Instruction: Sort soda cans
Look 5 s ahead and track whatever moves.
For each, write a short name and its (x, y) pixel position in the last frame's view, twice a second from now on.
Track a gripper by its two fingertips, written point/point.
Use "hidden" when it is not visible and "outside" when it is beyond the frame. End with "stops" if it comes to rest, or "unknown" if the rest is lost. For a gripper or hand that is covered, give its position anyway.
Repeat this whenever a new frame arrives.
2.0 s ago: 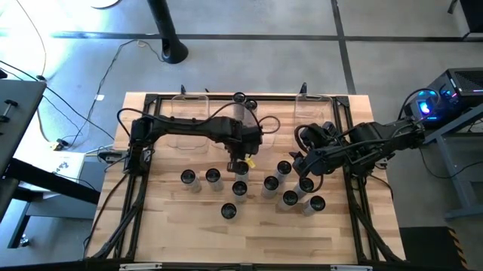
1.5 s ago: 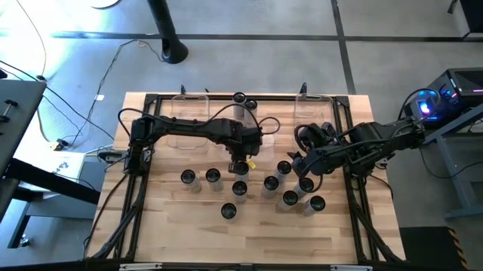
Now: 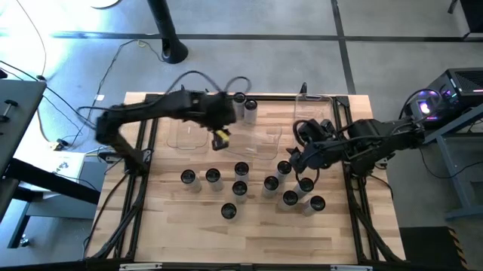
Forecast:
clear plastic bin: (189, 123) (189, 123) (189, 123) (189, 123) (189, 123) (187, 129) (186, 133) stops
robot's left gripper: (227, 125)/(228, 134) (202, 116)/(205, 124) (197, 95)/(202, 101) (200, 85)/(200, 86) (200, 92)/(200, 92) (203, 101)/(203, 101) (198, 90)/(198, 90) (188, 76)/(188, 76) stops
robot's right gripper: (287, 148)/(299, 135) (272, 124)/(285, 117) (262, 107)/(273, 99) (266, 87)/(275, 80) (264, 81)/(274, 76) (265, 81)/(275, 76) (255, 91)/(265, 85) (248, 99)/(258, 93) (245, 106)/(255, 97) (245, 110)/(255, 101) (245, 111)/(255, 102)

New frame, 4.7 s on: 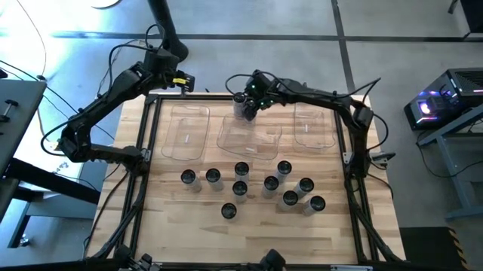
silver can with black top: (251, 111) (251, 111) (251, 111) (257, 113) (259, 105) (252, 127) (280, 193) (298, 222) (290, 221) (287, 216) (286, 215)
robot's left gripper: (187, 76)/(187, 76) (187, 76)/(187, 76) (187, 76)/(187, 76) (187, 76)/(187, 76) (186, 75)/(186, 75) (191, 77)/(191, 77) (207, 92)/(207, 92) (212, 98)/(212, 98) stops
robot's right gripper: (246, 110)/(255, 102) (243, 112)/(252, 103) (245, 111)/(254, 103) (253, 111)/(260, 104) (260, 95)/(269, 89) (248, 127)/(253, 118) (286, 200)/(286, 186) (301, 227)/(304, 214) (287, 222)/(291, 211) (283, 214)/(288, 202) (282, 218)/(288, 200)

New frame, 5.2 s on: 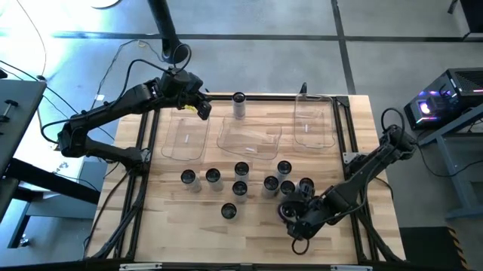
silver can with black top: (239, 105) (239, 105) (239, 105) (239, 105) (239, 105) (239, 105) (239, 105) (239, 105) (240, 103) (241, 101) (245, 88)
robot's left gripper: (212, 98)/(212, 98) (211, 96)/(211, 96) (200, 76)/(200, 76) (200, 73)/(203, 75) (197, 70)/(204, 75) (197, 70)/(205, 75) (197, 70)/(205, 75) (197, 70)/(205, 75) (197, 70)/(205, 75) (195, 68)/(203, 74) (189, 64)/(197, 69)
robot's right gripper: (284, 223)/(290, 204) (289, 203)/(296, 181) (245, 116)/(260, 106) (239, 96)/(254, 90) (233, 92)/(246, 86) (230, 98)/(244, 91) (230, 106)/(243, 98) (234, 105)/(248, 98) (236, 104)/(246, 99) (238, 102)/(246, 97) (245, 83)/(253, 77)

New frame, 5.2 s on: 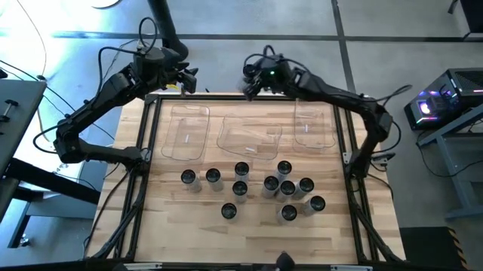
silver can with black top: (247, 80) (235, 96) (224, 146) (232, 191) (252, 212) (252, 212) (248, 206) stops
robot's left gripper: (189, 64)/(197, 69) (216, 71)/(220, 79) (216, 77)/(218, 86) (219, 81)/(221, 89) (223, 86)/(225, 94) (222, 84)/(226, 91) (224, 87)/(227, 94) stops
robot's right gripper: (245, 79)/(252, 73) (237, 99)/(243, 91) (229, 146)/(233, 137) (238, 192)/(239, 180) (255, 215)/(257, 202) (252, 219)/(254, 207) (245, 209)/(248, 198) (245, 211)/(249, 199) (244, 212)/(248, 200) (244, 213)/(248, 198) (247, 212)/(252, 197)

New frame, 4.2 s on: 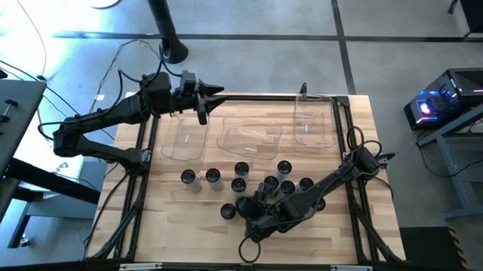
robot's left gripper: (225, 89)/(228, 97) (225, 89)/(228, 98) (224, 92)/(228, 101) (224, 91)/(228, 100) (224, 91)/(228, 100) (223, 87)/(226, 96) (222, 85)/(225, 93) (222, 83)/(226, 89) (219, 103)/(222, 109) (220, 131)/(220, 131) (216, 146)/(216, 146)
robot's right gripper: (244, 213)/(248, 200) (243, 213)/(248, 198) (248, 212)/(253, 198) (248, 211)/(253, 196) (249, 212)/(255, 195) (254, 210)/(258, 190) (256, 201)/(261, 180) (245, 168)/(255, 151) (273, 122)/(274, 121) (271, 121)/(271, 121) (271, 125)/(271, 125)

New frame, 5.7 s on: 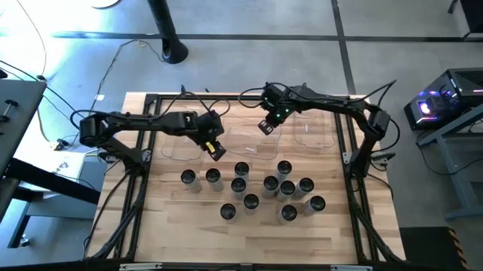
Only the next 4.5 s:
robot's left gripper: (221, 153)/(221, 153) (224, 153)/(224, 153) (227, 137)/(227, 137) (227, 115)/(227, 115) (216, 111)/(216, 111) (206, 118)/(206, 118) (212, 122)/(212, 122) (216, 123)/(216, 123) (219, 117)/(219, 117) (225, 115)/(225, 115)
robot's right gripper: (269, 124)/(269, 124) (276, 119)/(276, 119) (277, 127)/(277, 127) (268, 133)/(268, 133) (267, 134)/(267, 134) (266, 130)/(266, 130) (266, 131)/(266, 131) (272, 133)/(272, 133) (275, 142)/(275, 142) (268, 148)/(268, 148)

